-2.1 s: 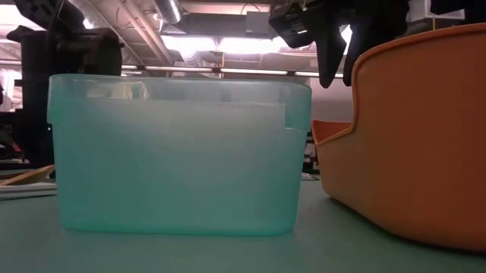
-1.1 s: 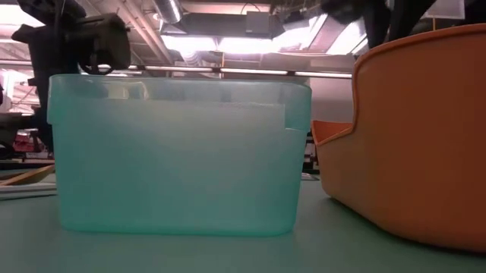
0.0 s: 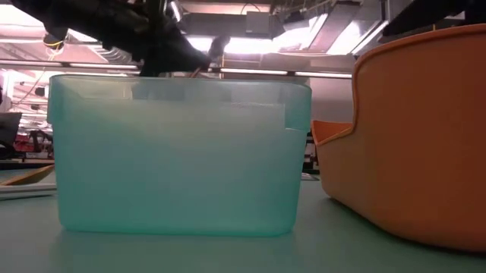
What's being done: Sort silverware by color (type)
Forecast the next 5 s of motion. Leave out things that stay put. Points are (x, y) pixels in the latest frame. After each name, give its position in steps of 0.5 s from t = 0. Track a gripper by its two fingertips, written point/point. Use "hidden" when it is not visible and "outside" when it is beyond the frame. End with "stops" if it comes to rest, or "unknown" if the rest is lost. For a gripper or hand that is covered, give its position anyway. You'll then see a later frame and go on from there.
gold spoon: (193, 77) (208, 52) (241, 49) (274, 34) (274, 33) (274, 33) (274, 33) (279, 32) (288, 31) (296, 29) (364, 12)
robot's left gripper: (210, 64)/(210, 62) (225, 29)/(225, 27) (259, 23)/(260, 21) outside outside outside outside outside (285, 1)/outside (284, 8)/outside (284, 22)/(288, 6)
robot's right gripper: (384, 26)/(383, 27) (343, 13)/(344, 19) (299, 9)/(298, 17) outside outside outside outside outside outside outside outside

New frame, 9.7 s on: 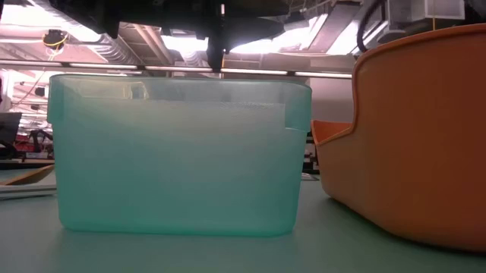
robot's right gripper: outside outside outside (464, 17)/(460, 26) (424, 32)/(421, 38) (406, 69)/(404, 71) (420, 135)/(417, 136) (419, 162)/(416, 162) (420, 175)/(418, 175) (427, 188)/(425, 187) (424, 188)/(423, 188)

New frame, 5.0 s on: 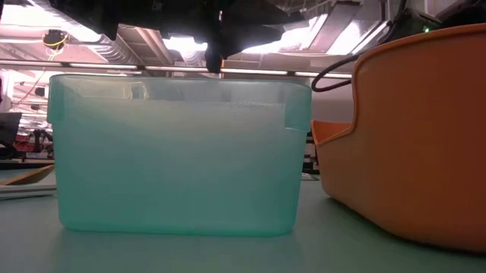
silver spoon with white handle: hidden hidden hidden hidden hidden hidden hidden (325, 69) (332, 81) (318, 93) (301, 80)
robot's left gripper: (282, 34)/(286, 19) (282, 34)/(286, 19) (282, 34)/(286, 19) (282, 33)/(286, 19) (282, 40)/(287, 24) (287, 45)/(290, 24) (280, 73)/(285, 54) (279, 73)/(285, 53) (279, 71)/(285, 50) (276, 72)/(283, 51) (275, 75)/(282, 54)
robot's right gripper: (424, 188)/(423, 188) (419, 187)/(419, 187) (417, 186)/(417, 186) (388, 157)/(388, 157) (356, 113)/(356, 113) (342, 93)/(342, 93) (322, 69)/(322, 69) (322, 64)/(322, 64) (333, 83)/(333, 83) (315, 91)/(314, 91) (301, 81)/(301, 81)

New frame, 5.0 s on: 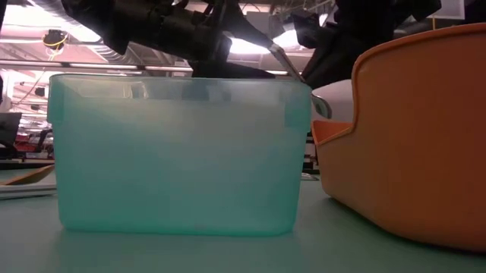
silver spoon with white handle: (301, 80) (276, 85) (275, 85) (274, 86) (272, 81) (267, 57) (239, 41) (165, 52) (157, 84) (167, 99) (171, 137)
robot's left gripper: (275, 75)/(282, 54) (271, 83)/(279, 62) (272, 82)/(277, 69) (272, 81)/(275, 76) (270, 86)/(272, 82) (267, 59)/(269, 56) (225, 19)/(227, 13) (160, 62)/(164, 56) (162, 92)/(168, 86) (168, 103)/(174, 97) (170, 109)/(179, 97)
robot's right gripper: (301, 81)/(301, 81) (276, 82)/(276, 82) (275, 82)/(275, 81) (275, 81)/(275, 81) (278, 84)/(271, 79) (287, 50)/(280, 44) (321, 36)/(315, 31) (329, 42)/(322, 38) stops

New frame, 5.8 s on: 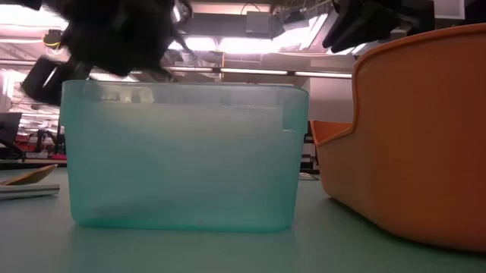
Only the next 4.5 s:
robot's left gripper: (184, 72)/(196, 54) outside (263, 40)/(266, 30) (263, 51)/(266, 45) (283, 96)/(286, 94) (272, 152)/(276, 151) (260, 167)/(263, 167) (247, 176)/(249, 177) (243, 179)/(244, 179) (244, 179)/(245, 179)
robot's right gripper: (332, 46)/(326, 42) (339, 53)/(332, 50) (344, 51)/(336, 49) stops

